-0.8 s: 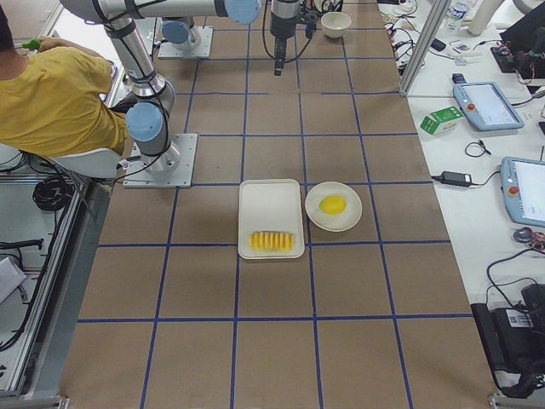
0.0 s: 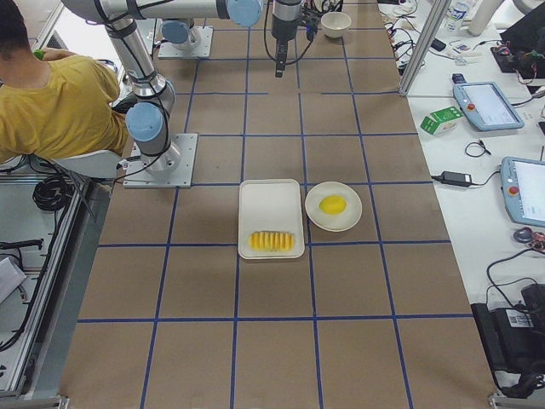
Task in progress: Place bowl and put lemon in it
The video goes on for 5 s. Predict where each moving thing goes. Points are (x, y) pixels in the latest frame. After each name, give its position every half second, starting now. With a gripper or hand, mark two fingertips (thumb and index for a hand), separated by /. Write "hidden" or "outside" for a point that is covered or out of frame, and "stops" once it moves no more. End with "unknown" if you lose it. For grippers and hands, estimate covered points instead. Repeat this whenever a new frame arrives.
white bowl: (336, 25) (336, 25) (336, 25) (336, 25) (336, 26) (334, 27) (332, 27) (329, 28) (324, 46) (317, 69) hidden
yellow lemon: (333, 204) (333, 204) (333, 204) (333, 204) (333, 204) (333, 204) (332, 204) (331, 203) (331, 200) (331, 196) (330, 159)
left gripper: (278, 78)/(278, 72) (288, 94)/(288, 87) (298, 110)/(298, 103) (314, 146)/(314, 139) (330, 185)/(329, 175) (336, 204)/(335, 194) (336, 208)/(335, 197) (336, 211)/(335, 201) (336, 208)/(334, 199) (335, 203)/(334, 194) (331, 165)/(330, 157)
right gripper: outside outside outside outside (331, 25)/(331, 21) (331, 24)/(331, 21) (329, 24)/(329, 20) (328, 23)/(328, 20) (322, 41)/(322, 37) (315, 63)/(315, 60) (310, 72)/(310, 68)
person's hand: (43, 58)/(40, 52) (44, 58)/(41, 52) (46, 59)/(42, 53) (45, 54)/(42, 48) (46, 44)/(41, 41) outside outside outside outside (17, 46)/(13, 38) (19, 46)/(14, 38)

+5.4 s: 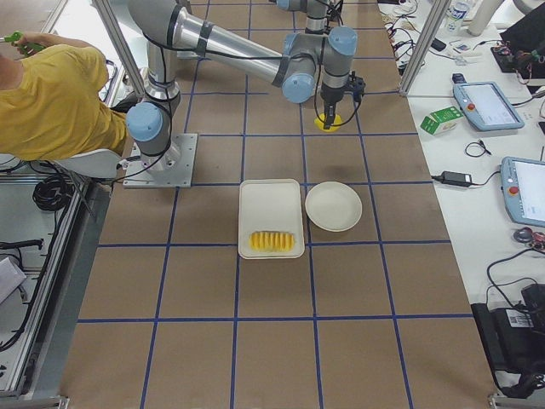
yellow lemon: (328, 122) (321, 101) (314, 80) (310, 72) (309, 75) (307, 78) (306, 81) stops
left gripper: (327, 129)/(327, 120) (320, 108)/(320, 100) (313, 86)/(313, 79) (309, 78)/(309, 71) (307, 81)/(307, 74) (306, 84)/(306, 77) (307, 86)/(306, 79) (308, 87)/(307, 79) (302, 84)/(302, 76) (294, 79)/(294, 72) (289, 75)/(289, 69)
person's hand: (20, 45)/(15, 38) (15, 43)/(10, 37) (10, 41)/(4, 36) (7, 40)/(1, 35) outside outside outside outside outside outside outside

